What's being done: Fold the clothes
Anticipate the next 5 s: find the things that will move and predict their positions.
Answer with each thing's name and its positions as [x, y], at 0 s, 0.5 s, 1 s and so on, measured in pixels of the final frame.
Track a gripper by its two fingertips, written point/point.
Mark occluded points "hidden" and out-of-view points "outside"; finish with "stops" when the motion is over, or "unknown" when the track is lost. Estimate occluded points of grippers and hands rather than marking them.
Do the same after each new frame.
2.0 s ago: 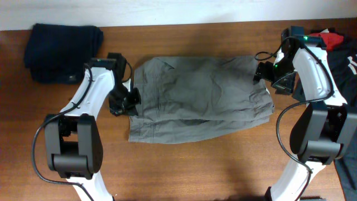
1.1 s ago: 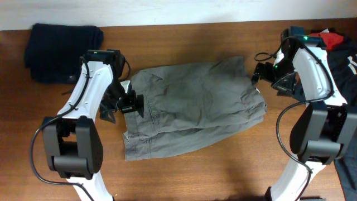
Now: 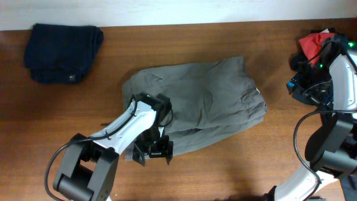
grey shorts: [190, 107] [190, 107] [191, 106] [195, 91] [192, 87] [192, 87] [192, 87] [191, 84] [183, 83] [171, 84] [161, 85]
robot's left gripper: [146, 163]/[168, 162] [141, 161]/[161, 155] [132, 163]/[153, 156] [122, 129]/[140, 120] [112, 103]/[128, 93] [117, 109]/[132, 100] [122, 103]/[128, 99] [126, 96]/[126, 96] [120, 54]/[120, 54] [114, 63]/[115, 63] [97, 73]/[118, 57]
robot's right gripper: [291, 94]/[314, 112] [291, 93]/[314, 111] [291, 93]/[314, 110] [291, 93]/[314, 110] [290, 92]/[313, 110] [288, 92]/[311, 109] [274, 92]/[299, 108] [257, 99]/[282, 115] [201, 118]/[225, 127] [190, 120]/[214, 128] [203, 111]/[226, 121]

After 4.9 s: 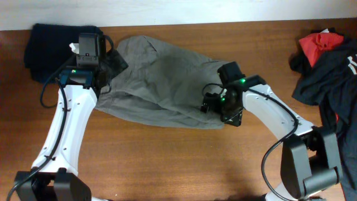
grey shorts: [161, 85] [161, 85] [161, 85] [160, 86] [160, 87] [158, 90] [157, 99] [157, 99] [157, 99] [157, 99] [162, 94]
robot's left gripper: [97, 76]/[118, 60] [114, 88]/[132, 73] [119, 95]/[135, 78] [125, 90]/[134, 80] [128, 88]/[128, 88] [125, 92]/[125, 92] [124, 108]/[124, 108] [124, 107]/[124, 107] [124, 107]/[124, 107] [125, 103]/[125, 103] [119, 65]/[119, 65]
robot's right gripper: [201, 112]/[224, 122] [203, 111]/[226, 121] [203, 112]/[226, 121] [203, 112]/[226, 121] [203, 112]/[226, 121] [204, 113]/[227, 121] [204, 114]/[227, 123] [205, 117]/[228, 129] [204, 116]/[225, 128] [216, 121]/[216, 121] [235, 77]/[235, 77]

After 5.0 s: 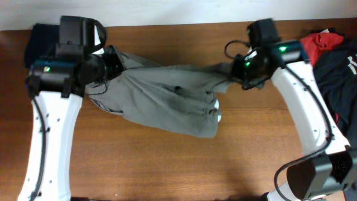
grey shorts: [162, 94] [165, 92] [162, 93] [163, 92] [162, 90] [158, 87] [153, 83] [149, 79] stops
robot's left gripper: [119, 65]/[119, 65] [117, 61]/[118, 61] [113, 60]/[113, 60] [125, 61]/[125, 61] [108, 58]/[108, 58] [110, 39]/[110, 39] [102, 56]/[126, 44] [79, 65]/[107, 48] [60, 76]/[84, 55] [63, 76]/[87, 55] [63, 77]/[88, 56]
robot's right gripper: [235, 77]/[235, 77] [243, 68]/[243, 68] [240, 75]/[241, 75] [244, 74]/[245, 74] [248, 69]/[248, 69] [220, 53]/[221, 53] [207, 59]/[231, 66] [196, 96]/[223, 94] [169, 107]/[194, 110] [167, 109]/[189, 117] [170, 109]/[180, 113]

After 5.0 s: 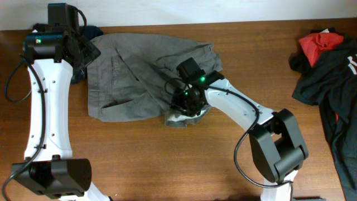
grey shorts: [147, 77] [146, 75] [150, 71] [151, 72] [151, 72] [151, 72] [151, 72] [154, 70] [157, 69] [160, 69] [164, 76]
robot's left gripper: [63, 77]/[88, 56] [64, 77]/[88, 56] [68, 77]/[92, 56] [88, 79]/[116, 65] [110, 99]/[134, 88] [116, 96]/[132, 89] [120, 98]/[135, 92] [120, 95]/[135, 89] [123, 80]/[134, 75] [131, 84]/[131, 84] [131, 96]/[131, 96]
robot's right gripper: [170, 109]/[180, 113] [197, 61]/[197, 61] [199, 33]/[212, 38] [219, 46]/[242, 51] [214, 58]/[237, 60] [206, 66]/[219, 63] [209, 61]/[214, 60] [229, 47]/[245, 47] [219, 43]/[232, 42] [220, 52]/[221, 52] [224, 70]/[224, 70]

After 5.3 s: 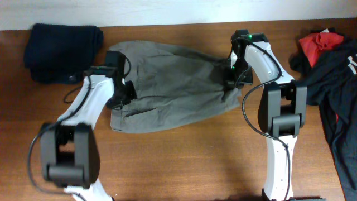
grey shorts: [169, 87] [179, 91] [179, 91] [183, 89] [190, 85] [193, 83] stops
robot's left gripper: [127, 101]/[127, 101] [126, 83]/[128, 82] [116, 82]/[138, 75] [116, 83]/[138, 76] [116, 83]/[138, 76] [116, 82]/[138, 76] [136, 73]/[145, 71] [153, 82]/[153, 82] [149, 95]/[149, 95] [150, 84]/[150, 84] [148, 82]/[148, 82]
robot's right gripper: [231, 90]/[231, 90] [235, 68]/[260, 71] [231, 61]/[257, 62] [229, 81]/[251, 84] [240, 67]/[240, 67] [241, 43]/[264, 48] [248, 63]/[248, 63] [236, 96]/[236, 96] [238, 112]/[238, 112] [224, 95]/[224, 95] [235, 59]/[235, 59]

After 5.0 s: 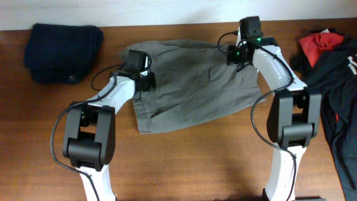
grey shorts: [193, 83] [191, 95] [189, 105] [188, 110] [188, 110] [183, 111] [200, 109] [205, 108] [187, 109] [166, 113] [159, 115]
robot's left gripper: [148, 82]/[148, 82] [147, 90]/[147, 90] [142, 112]/[142, 112] [115, 97]/[142, 90] [111, 98]/[137, 90] [111, 98]/[137, 90] [111, 98]/[137, 90] [111, 97]/[137, 89] [110, 96]/[136, 87] [100, 93]/[125, 82] [91, 91]/[118, 79]
robot's right gripper: [235, 59]/[235, 59] [239, 75]/[239, 75] [234, 102]/[234, 102] [247, 75]/[274, 79] [247, 93]/[267, 94] [233, 100]/[239, 100] [259, 93]/[259, 93] [245, 84]/[245, 84] [203, 79]/[203, 79] [168, 93]/[171, 93] [131, 107]/[154, 106]

